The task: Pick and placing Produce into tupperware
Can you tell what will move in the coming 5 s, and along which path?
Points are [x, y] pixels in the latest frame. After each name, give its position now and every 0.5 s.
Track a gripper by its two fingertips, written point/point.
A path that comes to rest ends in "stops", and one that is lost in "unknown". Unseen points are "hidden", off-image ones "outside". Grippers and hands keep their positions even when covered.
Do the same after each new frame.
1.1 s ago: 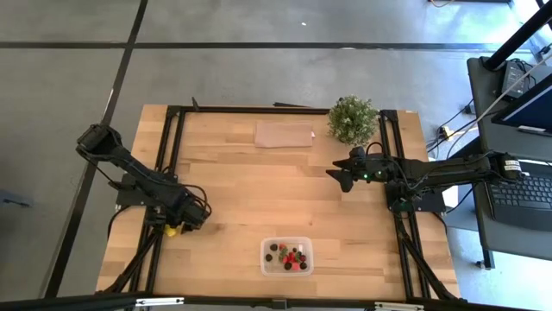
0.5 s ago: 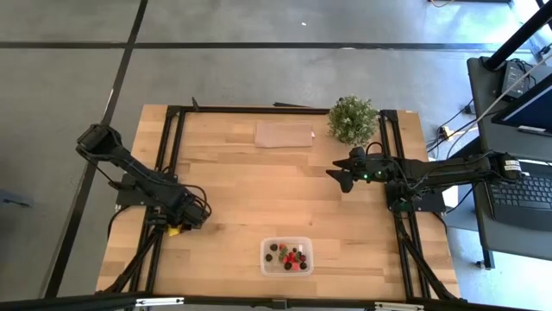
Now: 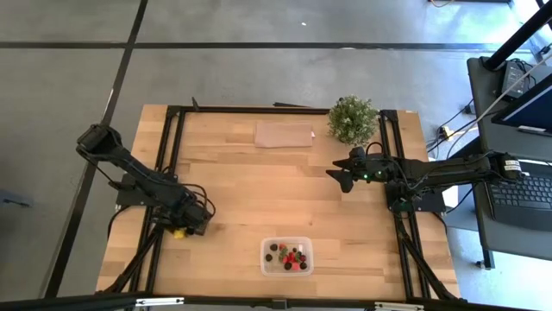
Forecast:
yellow lemon: [179, 232] [239, 219] [268, 210] [288, 201] hidden hidden hidden hidden hidden [285, 252] [285, 252]
robot's left gripper: [175, 233]/[186, 236] [240, 234]/[245, 235] [270, 196]/[269, 203] [293, 199]/[294, 211] [287, 230]/[289, 242] [283, 240]/[286, 252] [282, 247]/[284, 259] [285, 243]/[287, 256] [290, 221]/[291, 234] [273, 142]/[278, 159] [222, 116]/[230, 130]
robot's right gripper: [326, 172]/[332, 163] [326, 172]/[332, 163] [325, 169]/[331, 161] [325, 169]/[330, 161] [325, 169]/[330, 161] [325, 169]/[330, 161] [325, 168]/[330, 161] [325, 169]/[330, 161] [325, 169]/[330, 161] [324, 159]/[328, 150] [337, 123]/[346, 109]

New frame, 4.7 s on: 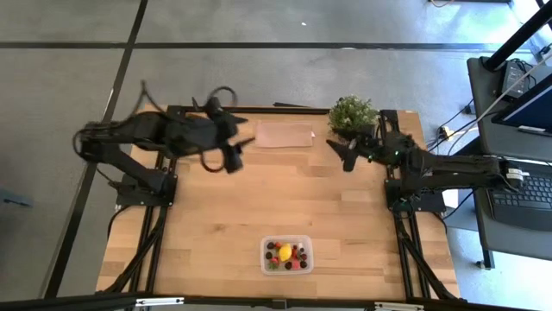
robot's left gripper: [250, 121]/[256, 137] [208, 121]/[215, 133] [197, 131]/[204, 142] [190, 128]/[199, 136] [194, 131]/[203, 137] stops
robot's right gripper: [326, 143]/[332, 132] [349, 120]/[359, 107] [368, 127]/[377, 117] [365, 131]/[376, 123] [363, 131]/[373, 124] stops

